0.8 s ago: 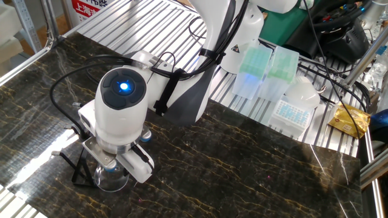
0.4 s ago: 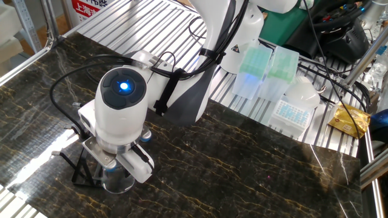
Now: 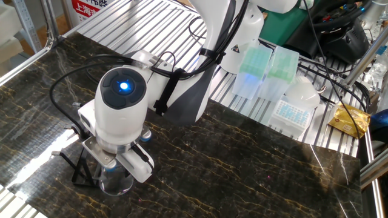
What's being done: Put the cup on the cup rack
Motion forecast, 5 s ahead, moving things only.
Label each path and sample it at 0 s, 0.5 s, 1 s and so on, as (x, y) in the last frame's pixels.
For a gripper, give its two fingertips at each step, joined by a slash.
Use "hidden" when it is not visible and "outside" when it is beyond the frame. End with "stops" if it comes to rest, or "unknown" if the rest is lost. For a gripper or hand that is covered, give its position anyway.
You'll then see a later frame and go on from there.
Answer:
gripper: (106, 152)/(127, 174) (106, 145)/(128, 167) (110, 138)/(132, 161) (117, 134)/(140, 158) (121, 132)/(144, 156) (130, 132)/(153, 154) (137, 126)/(163, 145) (139, 124)/(166, 143) (147, 118)/(174, 134) (152, 117)/(179, 133) (158, 113)/(184, 129)

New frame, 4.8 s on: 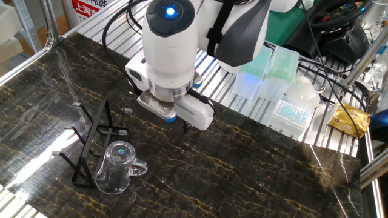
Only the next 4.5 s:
gripper: (158, 113)/(184, 130) (159, 107)/(186, 123) (159, 105)/(187, 120) (162, 104)/(190, 120) stops

